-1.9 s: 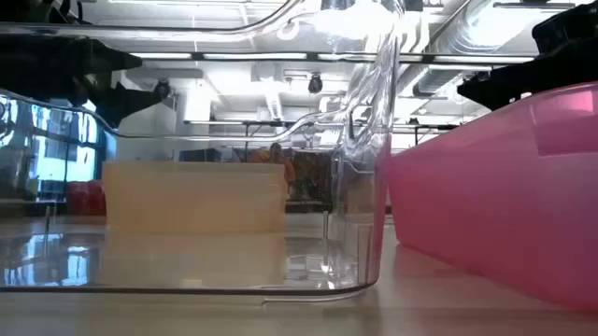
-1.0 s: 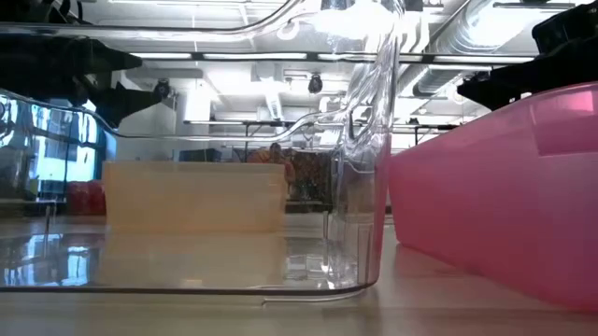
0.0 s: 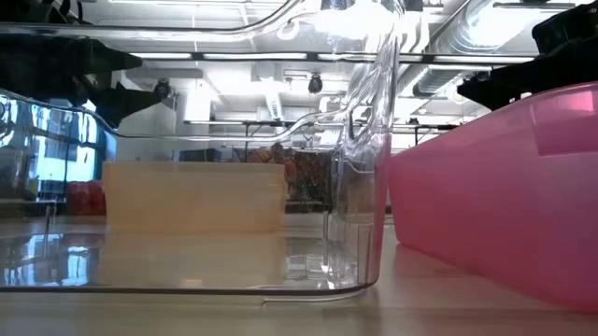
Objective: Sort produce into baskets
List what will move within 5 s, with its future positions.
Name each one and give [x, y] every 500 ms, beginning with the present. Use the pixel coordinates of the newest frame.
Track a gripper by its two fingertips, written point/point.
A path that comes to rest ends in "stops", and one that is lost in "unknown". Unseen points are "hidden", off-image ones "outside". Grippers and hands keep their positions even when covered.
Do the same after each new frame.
robot's right gripper: [488, 79]/[457, 92] [488, 79]/[457, 92] [488, 79]/[457, 92] [488, 78]/[457, 91] outside outside/[394, 22] [397, 125]/[426, 131] [409, 178]/[437, 179] [415, 180]/[446, 181] [415, 203]/[446, 201] [410, 191]/[426, 194]

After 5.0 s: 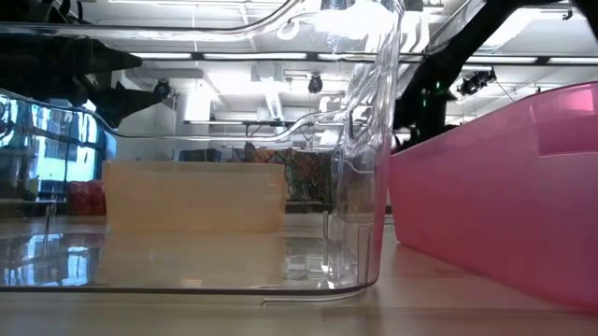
orange: hidden [411, 90] [438, 137] [441, 136] [427, 162] [412, 188] [406, 199] stops
robot's left gripper: [161, 100]/[142, 68] [161, 100]/[142, 68] [161, 100]/[142, 67] [161, 100]/[142, 68] [161, 100]/[142, 68] [161, 97]/[142, 64] [167, 35]/outside [187, 131]/[209, 110] [163, 161]/[192, 151] [148, 161]/[180, 157] [137, 181]/[170, 182]
robot's right gripper: [410, 191]/[426, 194] [392, 82]/[402, 99] [421, 132]/[436, 142] [422, 127]/[436, 142] [394, 111]/[420, 136] [350, 59]/[374, 87] [350, 58]/[373, 87] [355, 65]/[376, 91] [356, 67]/[377, 91] [358, 69]/[378, 93] [359, 71]/[380, 95]

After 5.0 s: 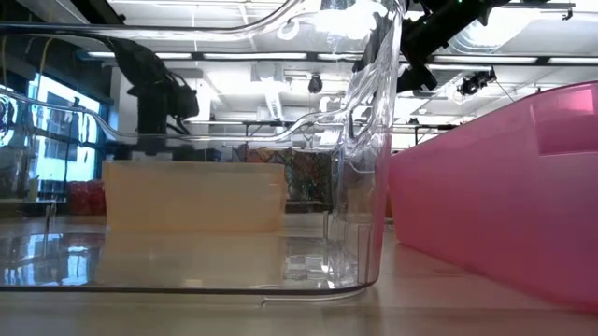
robot's left gripper: [137, 181]/[170, 182] [135, 176]/[167, 179] [140, 186]/[173, 188] [144, 193]/[178, 196] [152, 171]/[185, 173] [154, 174]/[187, 173] [135, 181]/[168, 181] [137, 198]/[170, 197] [140, 204]/[174, 205] [148, 204]/[181, 202] [152, 205]/[181, 204]

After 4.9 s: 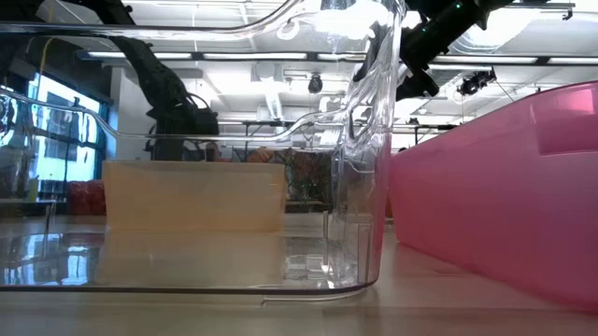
brown produce item: hidden [205, 139] [265, 86] [338, 76] [361, 95] hidden hidden hidden hidden hidden hidden
robot's left gripper: [150, 205]/[181, 203] [167, 175]/[189, 173] [282, 78]/[290, 54] [360, 99]/[376, 77] [370, 114]/[388, 91] [368, 115]/[388, 92] [340, 102]/[362, 77] [298, 39]/[312, 15] [294, 43]/[307, 21] stops
robot's right gripper: [359, 80]/[381, 103] [359, 80]/[380, 102] [349, 32]/[363, 62] outside/[375, 23] outside/[378, 26] outside/[378, 28] outside/[382, 21] outside/[430, 45] outside outside outside

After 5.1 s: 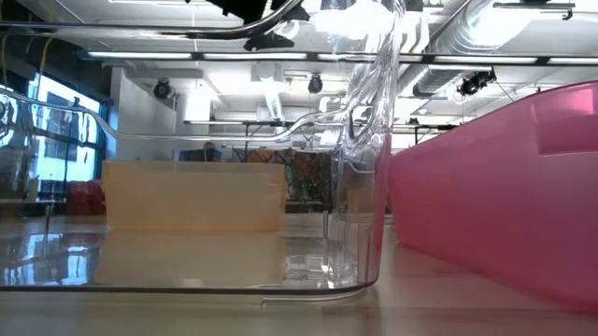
robot's left gripper: [294, 44]/[308, 20] [291, 46]/[307, 23] [276, 14]/outside outside [264, 17]/outside [239, 26]/outside [248, 50]/[260, 15] [254, 64]/[268, 27] stops
robot's right gripper: outside outside outside outside outside outside/[576, 83] [432, 98]/[463, 106] [457, 175]/[493, 183] [458, 187]/[492, 195] [459, 203]/[495, 209] [472, 206]/[495, 208]

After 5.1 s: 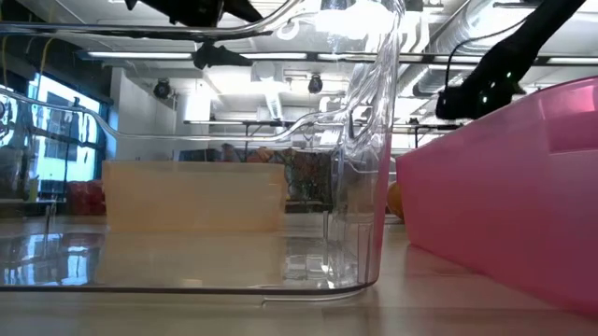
yellow produce item: hidden [436, 91] [531, 33] hidden hidden hidden hidden hidden hidden hidden hidden
robot's left gripper: [252, 65]/[268, 31] [255, 52]/[270, 20] [253, 54]/[268, 23] [253, 55]/[268, 23] [252, 57]/[268, 26] [230, 54]/[253, 32] [196, 152]/[219, 153] [197, 180]/[217, 185] [206, 179]/[222, 184] [206, 192]/[221, 198] [201, 189]/[216, 198]
robot's right gripper: [466, 195]/[487, 198] [423, 87]/[435, 103] [522, 3]/[529, 48] outside outside outside/[596, 37] [384, 3]/[397, 70] [355, 0]/[359, 55] [349, 19]/[359, 63] [328, 13]/[343, 51] [329, 17]/[345, 55]

